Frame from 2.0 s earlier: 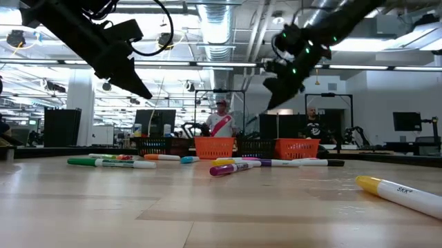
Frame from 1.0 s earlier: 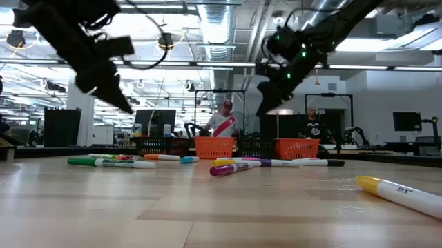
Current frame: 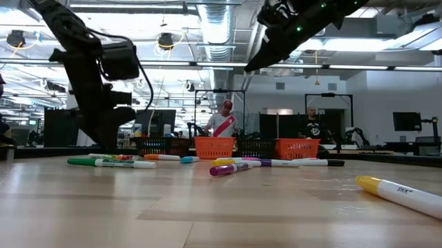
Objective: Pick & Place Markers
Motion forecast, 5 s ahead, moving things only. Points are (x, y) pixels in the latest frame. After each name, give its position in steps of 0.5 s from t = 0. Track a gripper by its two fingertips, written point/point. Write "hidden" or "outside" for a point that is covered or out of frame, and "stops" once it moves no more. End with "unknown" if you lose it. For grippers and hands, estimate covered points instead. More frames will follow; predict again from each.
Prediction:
light green marker: (105, 156) (100, 156) (96, 156) (95, 156) (95, 156) (95, 156) (95, 157) (94, 157) (93, 157) (95, 156) (117, 137)
pinkish red marker: (124, 158) (124, 158) (124, 158) (124, 158) (124, 158) (124, 158) (124, 158) (124, 158) (124, 158) (131, 158) (155, 158)
robot's left gripper: (104, 148)/(112, 150) (101, 156)/(107, 159) (117, 139)/(122, 141) (115, 128)/(116, 129) (119, 120)/(113, 122) (115, 123)/(106, 127) (101, 143)/(88, 148) (103, 157)/(91, 162) (100, 161)/(90, 164) (103, 157)/(100, 158) (122, 137)/(120, 138)

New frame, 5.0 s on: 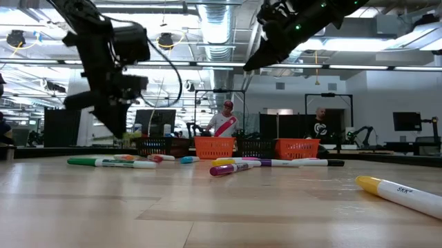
light green marker: (117, 137) (162, 69) (189, 33) (199, 35) (199, 34) (199, 35) (200, 36) (205, 43) (228, 70) (253, 105) (253, 126)
robot's left gripper: (122, 137)/(120, 138) (177, 41)/(177, 41) (195, 20)/(194, 19) (203, 23)/(203, 22) (203, 23)/(203, 22) (203, 23)/(203, 22) (203, 25)/(203, 23) (202, 40)/(203, 35) (199, 46)/(202, 41) (198, 52)/(201, 49) (192, 65)/(197, 63)
robot's right gripper: (244, 69)/(244, 70) (230, 37)/(230, 40) (226, 25)/(225, 28) (207, 31)/(206, 33) (206, 11)/(203, 16) (201, 7)/(200, 11) (202, 8)/(201, 9) (205, 15)/(205, 15) (225, 43)/(225, 44) (246, 90)/(246, 90) (241, 112)/(242, 113)

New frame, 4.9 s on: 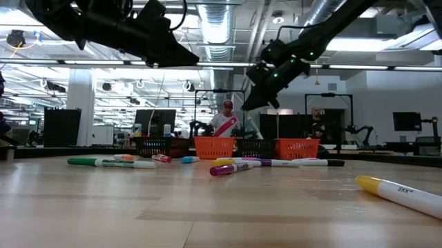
light green marker: (253, 123) (254, 136) (256, 149) stops
dark green marker: (112, 163) (112, 163) (112, 163) (112, 163) (112, 163) (112, 163) (112, 163) (112, 163) (112, 163) (102, 163) (99, 162)
robot's left gripper: (194, 63)/(198, 61) (190, 69)/(195, 68) (187, 75)/(192, 75) (163, 84)/(161, 82) (124, 115)/(117, 109) (98, 145)/(88, 143) (96, 154)/(86, 152) (99, 152)/(90, 150) (100, 154)/(91, 153) (100, 163)/(92, 163) (117, 141)/(115, 136)
robot's right gripper: (242, 109)/(242, 110) (244, 119)/(246, 120) (240, 111)/(244, 113) (239, 77)/(242, 80) (256, 61)/(257, 65) (256, 57)/(257, 61) (255, 56)/(256, 60) (254, 52)/(255, 56) stops

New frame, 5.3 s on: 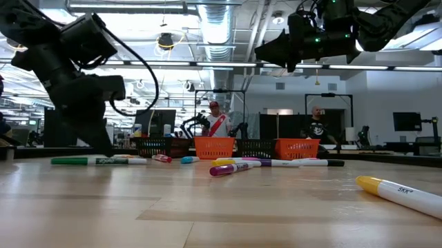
dark green marker: (99, 161) (99, 161) (99, 161) (112, 131) (156, 53) (180, 39) (198, 43) (198, 44) (198, 44) stops
robot's left gripper: (111, 156)/(110, 153) (105, 169)/(103, 169) (104, 168)/(103, 168) (123, 137)/(122, 137) (170, 39)/(169, 37) (193, 30)/(192, 28) (198, 38)/(198, 37) stops
robot's right gripper: (254, 52)/(255, 56) (254, 52)/(255, 56) (254, 52)/(255, 56) (251, 49)/(252, 53) (248, 23)/(247, 28) (223, 24)/(222, 29) (195, 20)/(193, 26) (195, 21)/(193, 26) (194, 26)/(193, 31) (193, 26)/(193, 30) (193, 27)/(193, 27)

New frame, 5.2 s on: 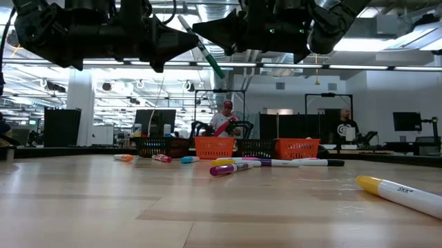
dark green marker: (201, 46) (200, 60) (200, 67) (201, 68) (202, 69) (206, 73) (218, 89) (229, 106) (238, 123) (236, 137) (239, 138)
robot's left gripper: (198, 42)/(198, 39) (198, 55)/(197, 54) (197, 62)/(197, 61) (197, 67)/(197, 65) (197, 66)/(197, 65) (197, 67)/(196, 63) (195, 75)/(196, 71) (193, 84)/(193, 81) stops
robot's right gripper: (193, 29)/(193, 29) (197, 35)/(196, 39) (191, 40)/(189, 46) (175, 53)/(175, 57) (175, 53)/(175, 53) (176, 52)/(176, 52) (199, 45)/(199, 45) (220, 72)/(220, 72) (228, 112)/(229, 112) (230, 115)/(231, 117) (234, 117)/(236, 118)

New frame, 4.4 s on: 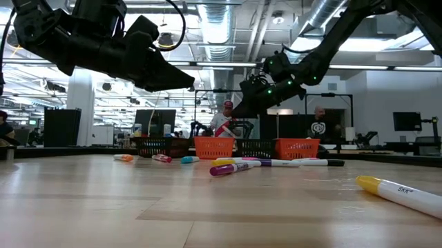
dark green marker: (235, 136) (239, 138) (239, 138) (239, 138) (239, 138) (239, 138) (240, 139) (240, 139) (240, 139) (240, 139) (243, 142)
robot's right gripper: (230, 115)/(231, 117) (234, 118)/(236, 119) (228, 115)/(231, 116) (229, 116)/(236, 116) (224, 130)/(230, 130) (226, 131)/(230, 131) (227, 132)/(228, 132) (227, 133)/(228, 133) (225, 132)/(229, 133) (224, 136)/(226, 137) (226, 138)/(227, 138)

